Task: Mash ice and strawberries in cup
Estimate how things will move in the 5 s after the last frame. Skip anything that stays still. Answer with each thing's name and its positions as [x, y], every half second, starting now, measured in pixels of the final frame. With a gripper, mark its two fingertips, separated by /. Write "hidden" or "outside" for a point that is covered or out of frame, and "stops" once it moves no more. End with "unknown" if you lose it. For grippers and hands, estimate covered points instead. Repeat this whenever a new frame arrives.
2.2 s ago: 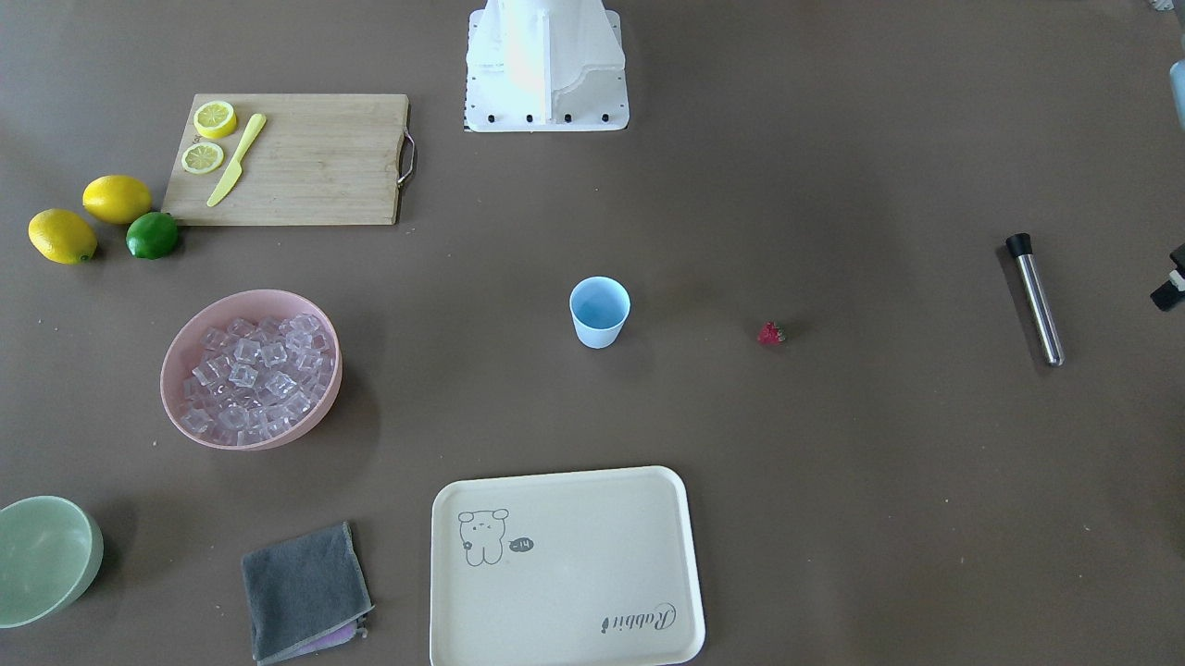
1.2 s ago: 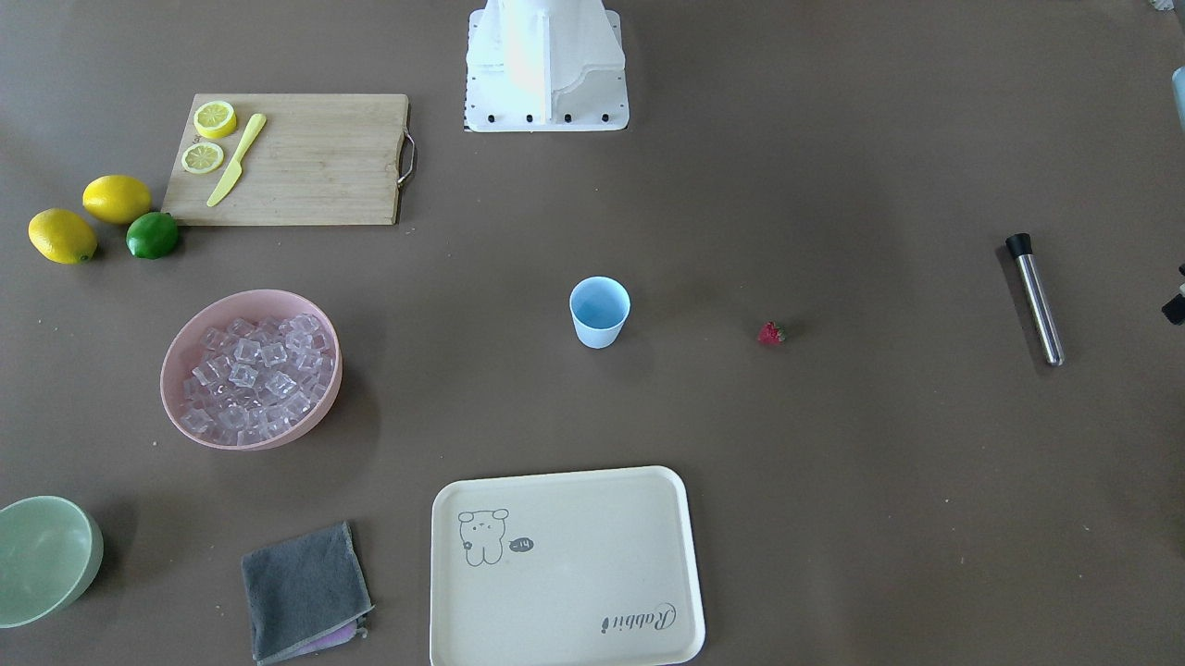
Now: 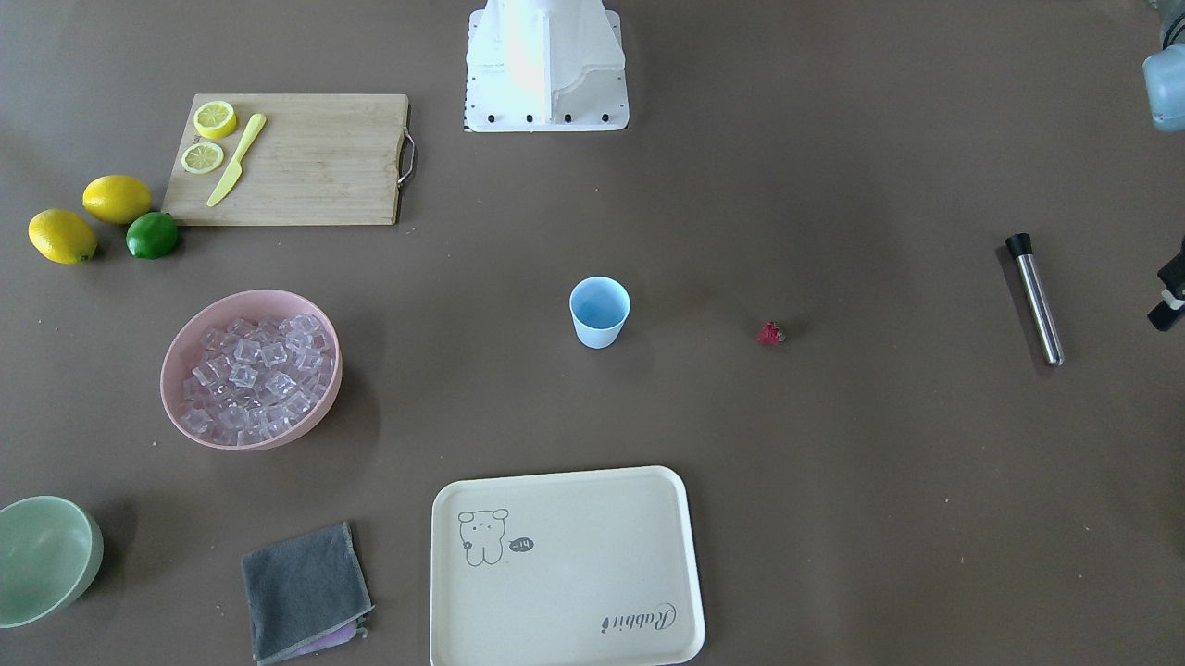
robot's left gripper: outside/[1159, 324] outside/[1141, 329] outside/[1138, 344] outside/[1134, 348] outside/[1128, 348] outside/[1120, 351] stops
robot's right gripper: outside [86, 328]/[5, 330] [230, 336]/[155, 333] [267, 341]/[197, 337] [279, 350]/[211, 347] [282, 355]/[219, 352] [282, 359]/[219, 355] stops

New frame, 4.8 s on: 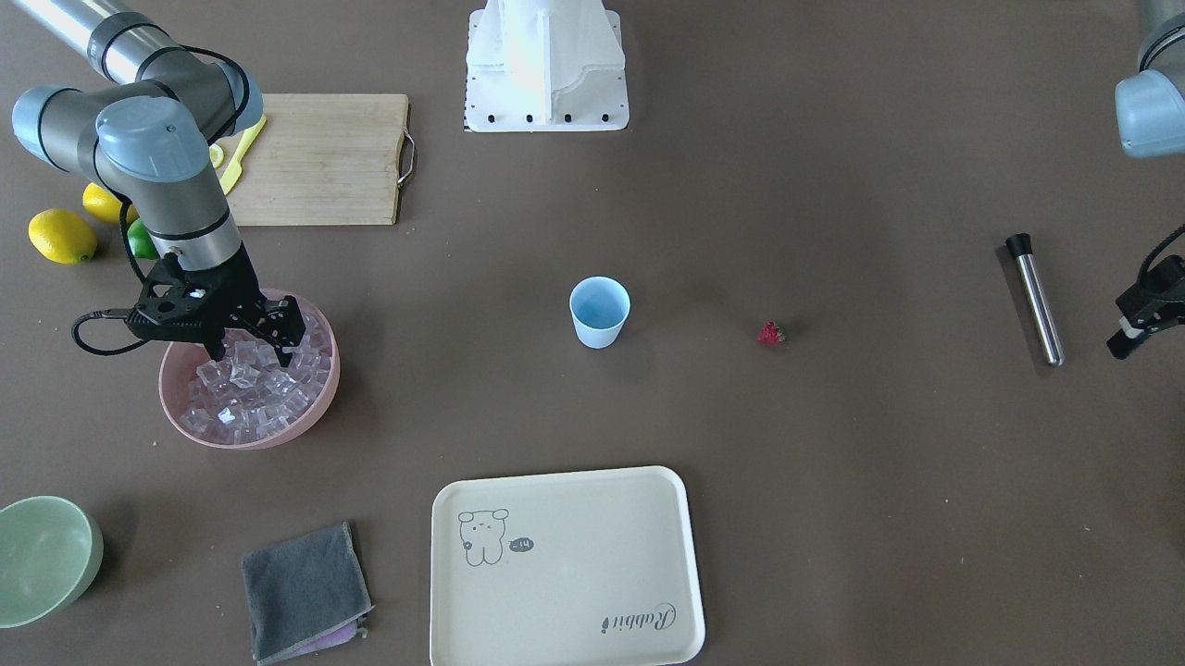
clear ice cube: [244, 352] [243, 353] [240, 351] [238, 349] [323, 314] [442, 268] [505, 264] [556, 270] [571, 280] [580, 289] [583, 290]
clear ice cube: [269, 353] [263, 355] [261, 354] [258, 352] [343, 319] [462, 275] [524, 270] [573, 275] [588, 285] [597, 293] [600, 294]
robot's left gripper: outside/[1118, 352] outside/[1118, 353] outside/[1118, 353] outside/[1118, 352] outside/[1118, 352] outside/[1117, 359] outside/[1101, 356] [1183, 369]/[1098, 352] stops
robot's right gripper: [285, 362]/[224, 358] [284, 362]/[228, 359] [278, 362]/[239, 360] [276, 357]/[238, 356] [317, 346]/[277, 342] [468, 287]/[429, 281] [568, 253]/[531, 249] [588, 277]/[551, 273] [605, 298]/[569, 294] stops

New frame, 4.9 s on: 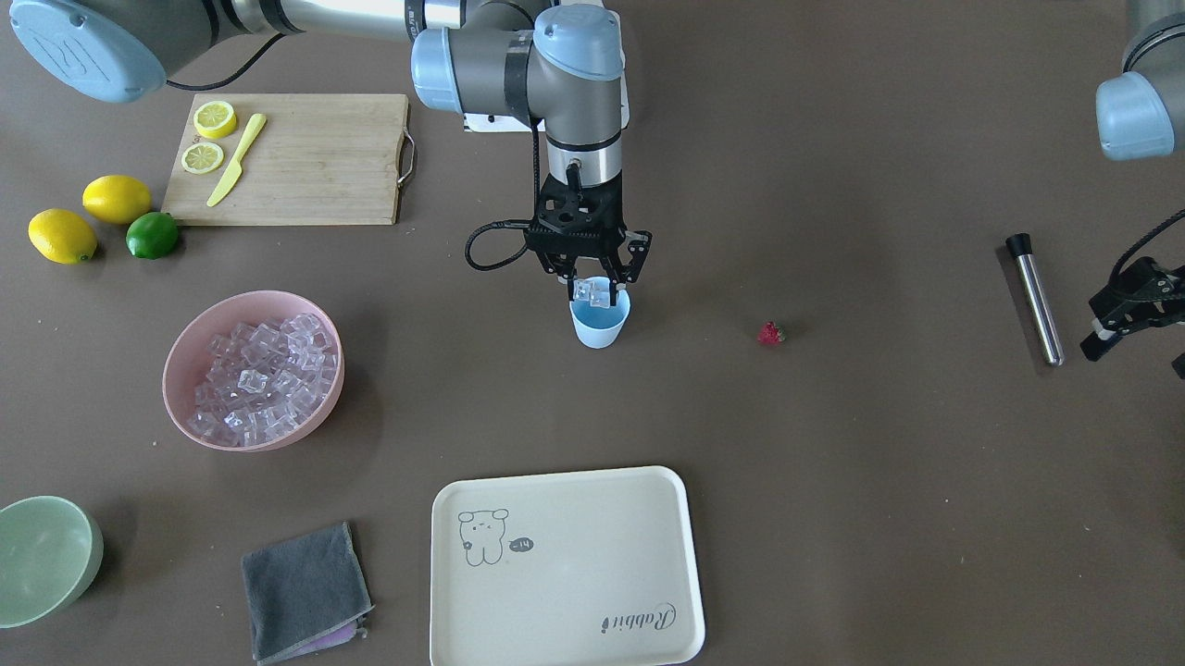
robot's left gripper: [1177, 371]/[1091, 354] [1176, 371]/[1090, 353] [1177, 372]/[1090, 354] [1174, 366]/[1088, 349] [1160, 363]/[1077, 347] [1150, 367]/[1067, 351] stops
robot's right gripper: [611, 303]/[575, 299] [624, 301]/[561, 292] [573, 302]/[504, 292] [380, 331]/[306, 327] [286, 347]/[219, 350] [283, 329]/[213, 330] [283, 326]/[210, 324] [283, 357]/[209, 357] [290, 384]/[217, 384] [302, 389]/[230, 390] [304, 389]/[237, 390]

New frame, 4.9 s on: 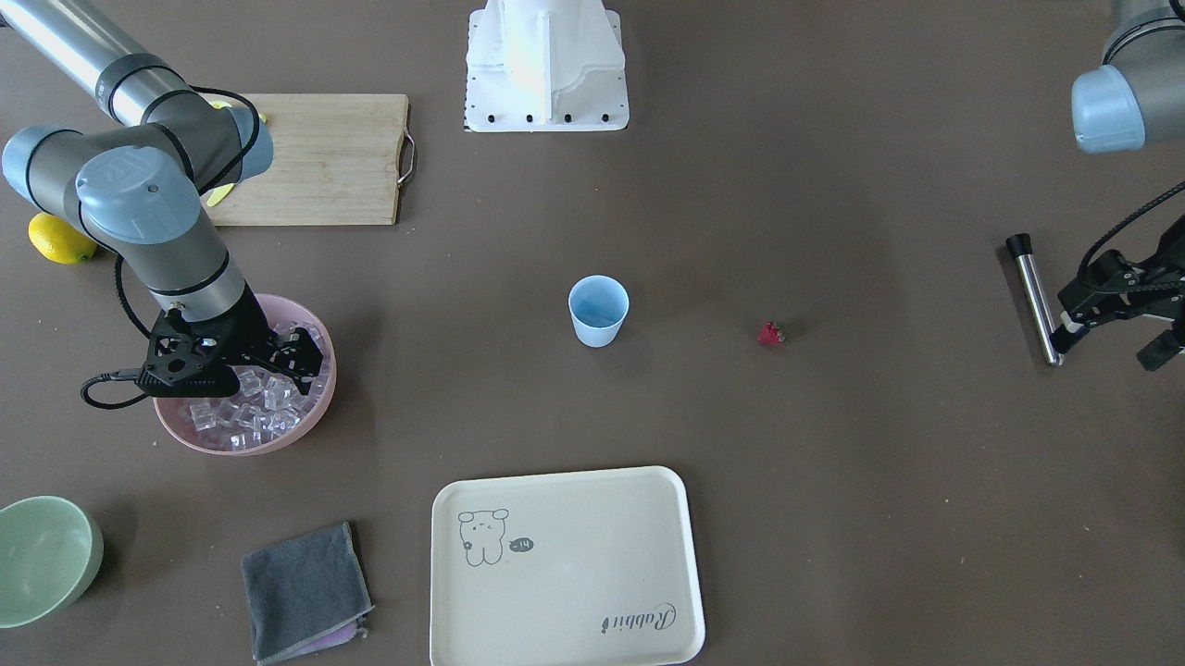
clear ice cube: [278, 394] [274, 393] [273, 390] [274, 385] [275, 384] [276, 383] [277, 382] [279, 379] [281, 376] [284, 367] [306, 353]
robot's right gripper: [305, 389]/[236, 389] [292, 393]/[256, 393] [294, 390]/[260, 391] [275, 381]/[275, 381] [272, 380]/[271, 380] [295, 382]/[251, 382] [296, 381]/[248, 381] [304, 379]/[258, 379] [306, 378]/[266, 378] [296, 377]/[279, 377] [318, 356]/[299, 355]

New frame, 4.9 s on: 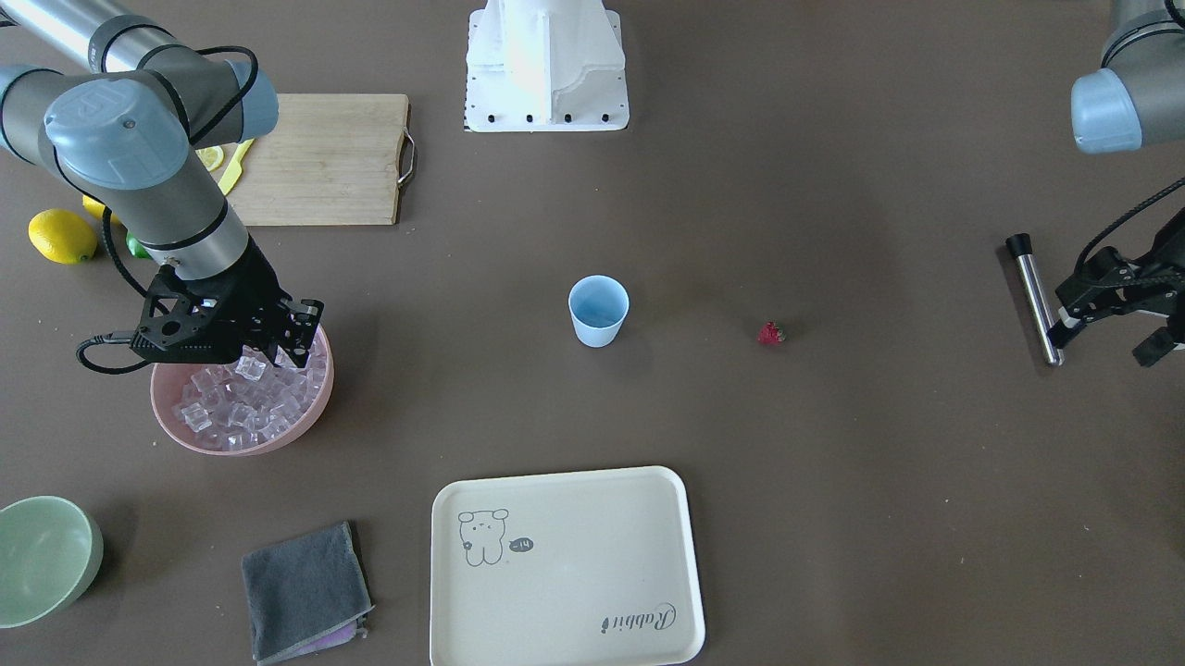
clear ice cube: [287, 357] [407, 334] [527, 311] [611, 294] [596, 291] hidden hidden hidden hidden hidden hidden
robot's left gripper: [1138, 359]/[1057, 342] [1110, 355]/[1031, 336] [1063, 353]/[989, 331] [1048, 347]/[974, 325] [1044, 346]/[970, 323] [1032, 342]/[958, 317] [966, 341]/[895, 320] [826, 336]/[760, 320] [809, 329]/[747, 318] [810, 333]/[752, 323] [809, 341]/[756, 333]
robot's right gripper: [304, 361]/[286, 361] [457, 307]/[439, 304] [601, 287]/[583, 284] [625, 314]/[608, 311] [608, 308]/[592, 306] [602, 301]/[579, 297] [593, 274]/[523, 265] [371, 276]/[291, 273] [121, 318]/[39, 328] outside outside

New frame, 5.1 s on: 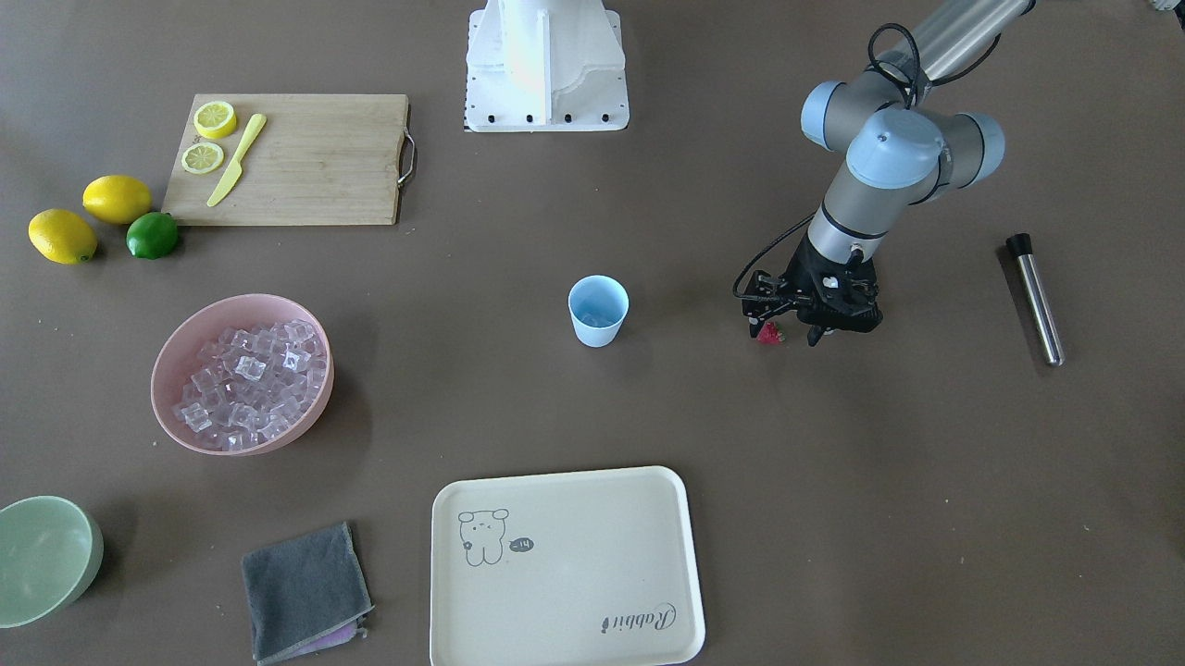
red strawberry: [770, 335] [770, 335] [769, 335] [768, 335] [755, 325] [738, 316] [683, 309] [628, 302] [593, 304] [596, 320] [596, 320]
robot's left gripper: [809, 342]/[756, 333] [801, 348]/[748, 340] [798, 350]/[751, 343] [782, 347]/[754, 343] [775, 344]/[756, 341] [740, 328]/[720, 325] [653, 316]/[631, 311] [610, 317]/[588, 311] [611, 315]/[581, 308] [714, 338]/[645, 327] [914, 362]/[848, 359]

